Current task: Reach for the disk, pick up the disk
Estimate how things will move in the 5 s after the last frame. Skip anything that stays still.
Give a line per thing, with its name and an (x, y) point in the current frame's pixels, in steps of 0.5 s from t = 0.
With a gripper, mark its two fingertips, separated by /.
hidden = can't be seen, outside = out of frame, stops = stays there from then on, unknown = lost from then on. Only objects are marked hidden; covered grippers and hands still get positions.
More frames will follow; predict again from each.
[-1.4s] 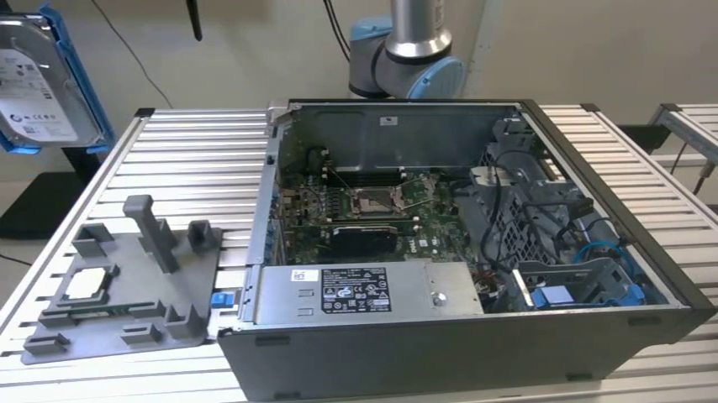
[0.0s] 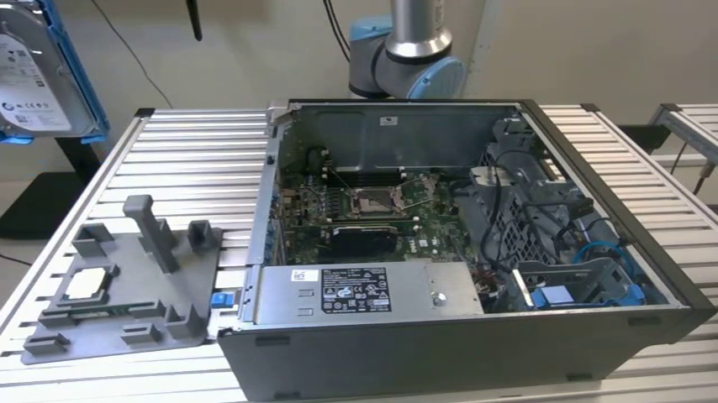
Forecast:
hard disk in blue caddy: (31, 71) (42, 71) (53, 71) (63, 71) (74, 71) (94, 70) (114, 69) (130, 69) (144, 69) (156, 69) (167, 68)
gripper: (5, 86)/(5, 86) (12, 86)/(12, 86) (23, 85)/(23, 85) (42, 85)/(42, 85) (60, 84)/(60, 84) (79, 84)/(79, 84) (106, 83)/(106, 83) (122, 83)/(122, 83) (137, 82)/(137, 82) (150, 82)/(150, 82) (162, 82)/(162, 82)

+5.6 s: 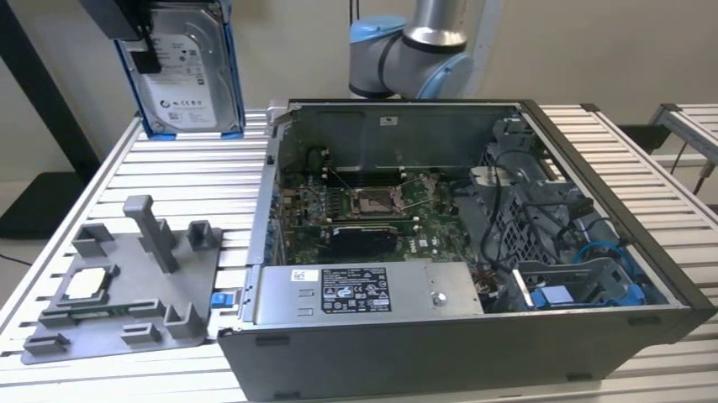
hard disk in blue caddy: (182, 68) (200, 68) (219, 68) (237, 68) (259, 68) (282, 68) (305, 68) (328, 67) (349, 67) (368, 67) (385, 65)
gripper: (176, 81)/(176, 81) (193, 81)/(193, 81) (211, 80)/(211, 80) (231, 80)/(231, 80) (264, 79)/(264, 79) (285, 78)/(285, 78) (306, 78)/(306, 78) (327, 77)/(327, 77) (345, 76)/(345, 76) (363, 76)/(363, 76) (379, 75)/(379, 75)

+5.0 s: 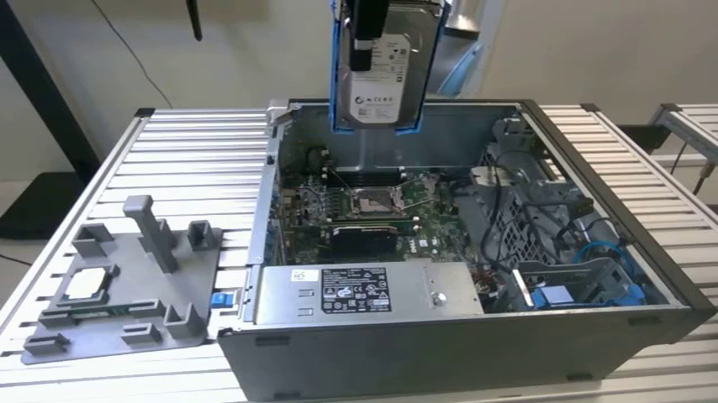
hard disk in blue caddy: (385, 65) (398, 65) (411, 65) (422, 65) (433, 65) (444, 65) (455, 65) (461, 65) (464, 67) (466, 69) (469, 73)
gripper: (379, 75)/(379, 75) (392, 75)/(392, 75) (403, 75)/(403, 75) (414, 74)/(414, 74) (425, 74)/(425, 74) (436, 74)/(436, 74) (446, 74)/(446, 74) (453, 74)/(453, 74) (454, 74)/(454, 74) (455, 78)/(455, 78) (458, 83)/(458, 83)

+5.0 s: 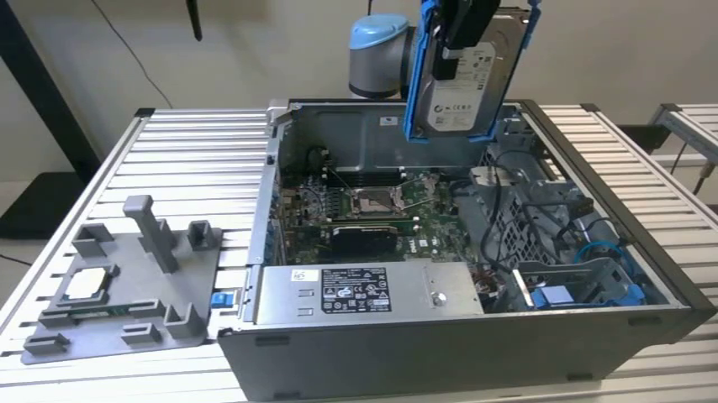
hard disk in blue caddy: (469, 73) (472, 79) (476, 86) (481, 95) (487, 104) (493, 116) (501, 131) (512, 146) (525, 159) (543, 172) (563, 184)
gripper: (458, 83)/(458, 83) (461, 89)/(461, 89) (465, 97)/(465, 97) (471, 107)/(471, 107) (477, 117)/(477, 117) (485, 133)/(485, 133) (492, 148)/(492, 148) (501, 165)/(501, 165) (510, 181)/(510, 181) (524, 192)/(524, 192) (548, 201)/(548, 201)

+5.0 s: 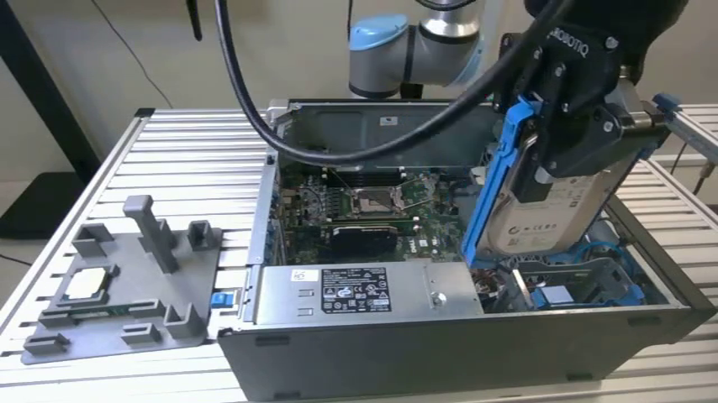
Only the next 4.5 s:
hard disk in blue caddy: (563, 184) (590, 195) (608, 202) (620, 206) (620, 204) (620, 203) (619, 201) (632, 199) (635, 195) (632, 190)
gripper: (548, 201)/(548, 201) (573, 209)/(573, 209) (598, 217)/(598, 217) (608, 220)/(608, 220) (609, 221)/(609, 221) (610, 220)/(610, 220) (606, 212)/(606, 212) (617, 209)/(617, 209) (621, 206)/(621, 206) (615, 201)/(615, 201)

